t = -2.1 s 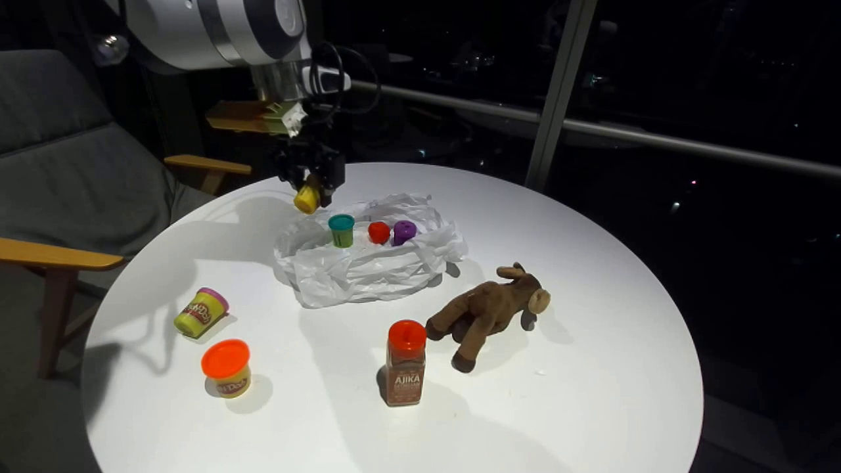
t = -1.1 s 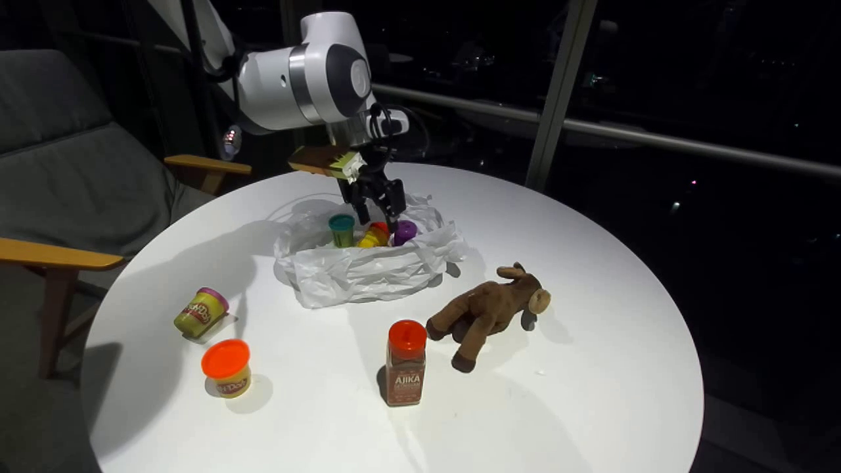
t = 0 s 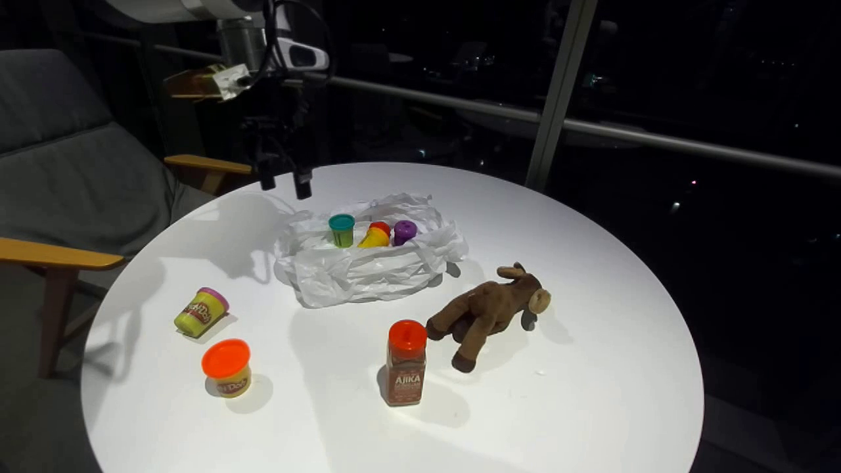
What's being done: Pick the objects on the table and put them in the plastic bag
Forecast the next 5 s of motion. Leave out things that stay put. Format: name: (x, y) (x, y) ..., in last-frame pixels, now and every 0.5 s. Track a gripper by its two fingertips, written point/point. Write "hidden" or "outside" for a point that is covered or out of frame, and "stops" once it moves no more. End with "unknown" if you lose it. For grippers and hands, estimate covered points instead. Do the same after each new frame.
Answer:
Play-Doh tub with pink lid: (201, 313) (201, 313) (200, 314) (199, 315) (210, 302) (235, 269) (305, 188) (340, 213) (344, 233) (351, 235) (353, 233)
gripper: (307, 196)/(273, 189) (224, 280)/(177, 266) (210, 307)/(152, 297) (224, 316)/(168, 306) (225, 326)/(187, 320) (242, 293)/(218, 289) (319, 183)/(300, 179) (362, 219)/(347, 213) (351, 241)/(337, 234) (365, 247)/(353, 239) (378, 233)/(360, 220)

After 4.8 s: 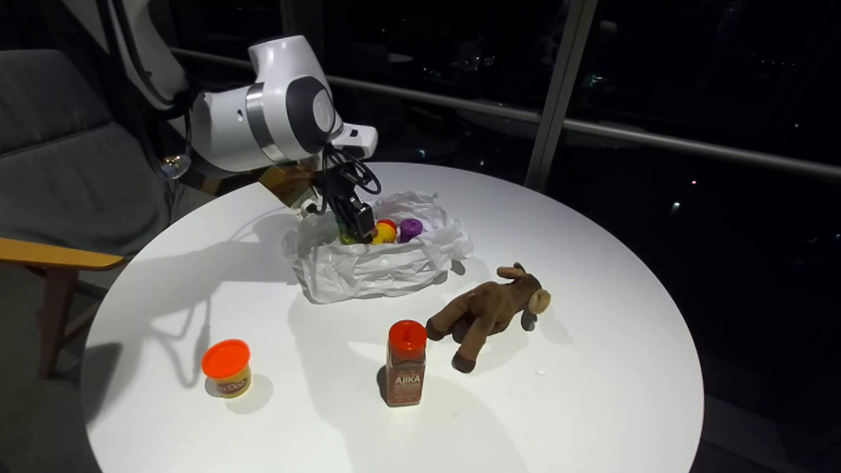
Play-Doh tub with orange lid: (227, 368) (227, 368) (227, 368) (227, 368) (227, 368) (227, 368) (227, 368) (226, 369) (236, 355) (274, 301) (311, 247)
gripper: (368, 242)/(355, 233) (398, 208)/(373, 191) (377, 198)/(351, 185) (280, 217)/(246, 208) (266, 291)/(221, 268) (257, 326)/(211, 295) (253, 346)/(205, 320) (250, 362)/(203, 336) (245, 378)/(206, 354) (243, 373)/(216, 357) (317, 276)/(292, 267)

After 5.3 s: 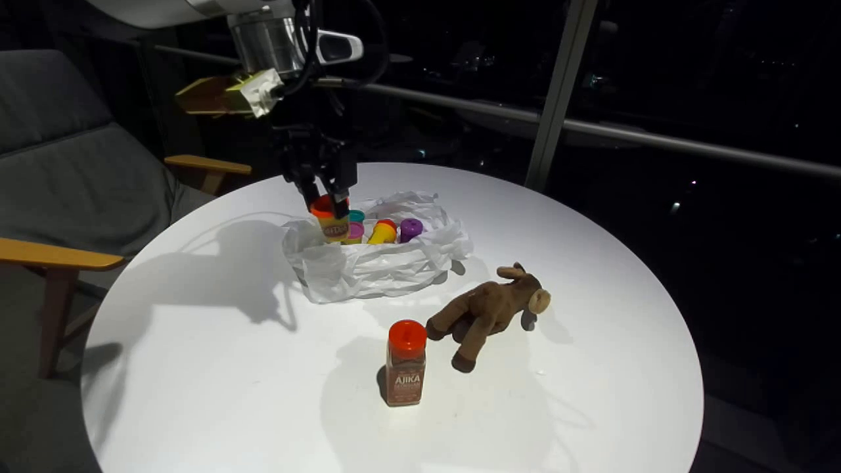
Play-Doh tub with orange lid: (331, 218) (351, 227) (358, 241) (361, 246) stops
spice jar with red cap: (406, 364) (406, 364) (406, 364) (406, 364) (406, 364) (406, 364) (406, 364) (406, 364) (406, 364) (407, 362) (426, 332)
gripper: (343, 215)/(319, 210) (363, 225)/(342, 219) (372, 243)/(352, 235) (374, 252)/(354, 245) (391, 237)/(357, 226) (414, 213)/(375, 200) (416, 266)/(386, 233) (390, 334)/(383, 283) (395, 363)/(392, 310) (411, 368)/(408, 334) (432, 327)/(424, 302)

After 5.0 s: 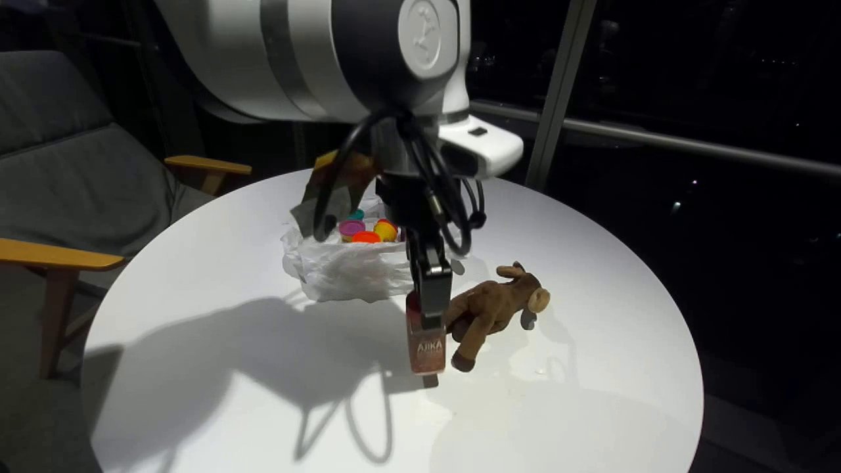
spice jar with red cap: (426, 332) (381, 197) (338, 205) (327, 226) stops
brown plush moose: (489, 311) (489, 311) (489, 311) (489, 311) (489, 311) (489, 311) (489, 311) (489, 311) (489, 311) (490, 313) (508, 256)
gripper: (432, 327)/(424, 302) (388, 178)/(375, 167) (340, 188)/(328, 178) (330, 218)/(318, 208) (329, 222)/(317, 213) (349, 209)/(327, 196) (434, 189)/(405, 175) (519, 272)/(475, 252) (508, 303)/(468, 274) (509, 323)/(486, 305) (523, 279)/(517, 274)

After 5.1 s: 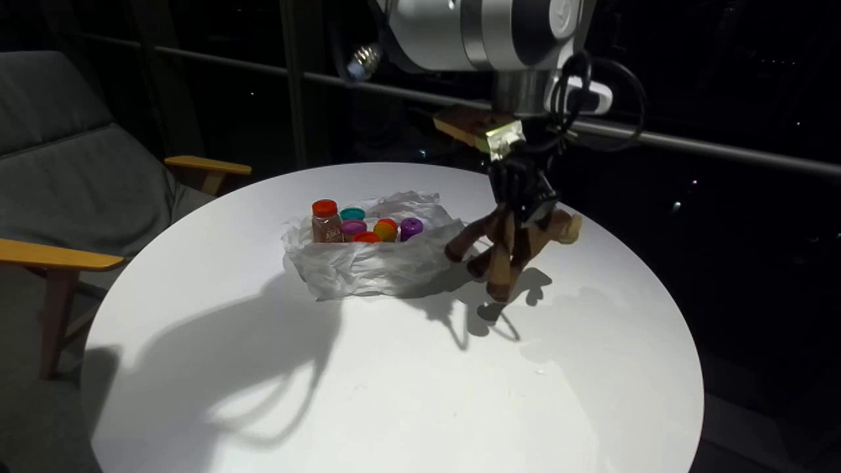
brown plush moose: (513, 240) (426, 159) (371, 164) (380, 203) (389, 222) (388, 213) (384, 211) (374, 220) stops
gripper: (521, 246)/(516, 243) (432, 154)/(428, 152) (373, 157)/(369, 156) (389, 199)/(385, 199) (392, 225)/(389, 226) (385, 201)/(383, 202) (392, 208)/(389, 209) (383, 222)/(380, 224) (373, 215)/(368, 218) (384, 177)/(367, 186) (372, 169)/(352, 176)

